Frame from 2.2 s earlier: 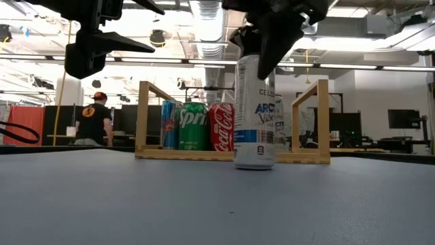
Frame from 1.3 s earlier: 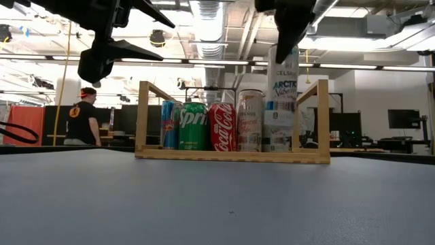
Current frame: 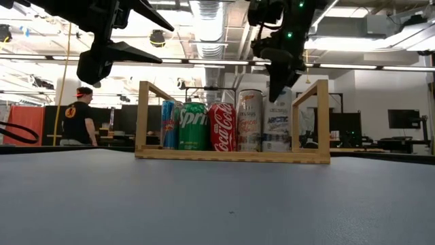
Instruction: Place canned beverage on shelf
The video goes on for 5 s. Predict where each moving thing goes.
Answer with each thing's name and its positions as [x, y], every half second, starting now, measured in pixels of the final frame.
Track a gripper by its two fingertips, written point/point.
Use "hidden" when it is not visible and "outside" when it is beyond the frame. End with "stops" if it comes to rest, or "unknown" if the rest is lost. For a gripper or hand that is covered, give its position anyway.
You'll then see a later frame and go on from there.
robot's left gripper: [169, 45]/[178, 15] [169, 45]/[178, 15] [169, 45]/[178, 14] [169, 45]/[178, 14] [170, 40]/[179, 9] [170, 41]/[178, 10] [176, 34]/[183, 2] outside [289, 55]/[291, 54] [289, 67]/[289, 67] [296, 89]/[296, 89]
robot's right gripper: [273, 99]/[280, 98] [272, 99]/[279, 99] [272, 100]/[278, 100] [272, 100]/[279, 101] [272, 101]/[281, 103] [272, 93]/[280, 95] [273, 65]/[280, 70] outside outside outside outside

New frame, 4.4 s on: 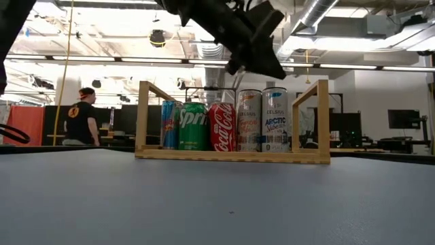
robot's left gripper: [288, 66]/[288, 66] [291, 91]/[291, 91] [289, 93]/[289, 93] [283, 100]/[283, 100] [282, 99]/[282, 99] [285, 94]/[285, 94] [296, 66]/[296, 66] outside outside outside outside

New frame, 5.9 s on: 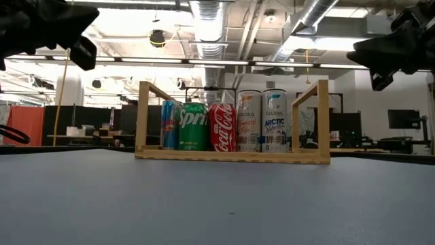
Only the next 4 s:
robot's left gripper: outside [108, 20]/[108, 20] [108, 59]/[108, 59] stops

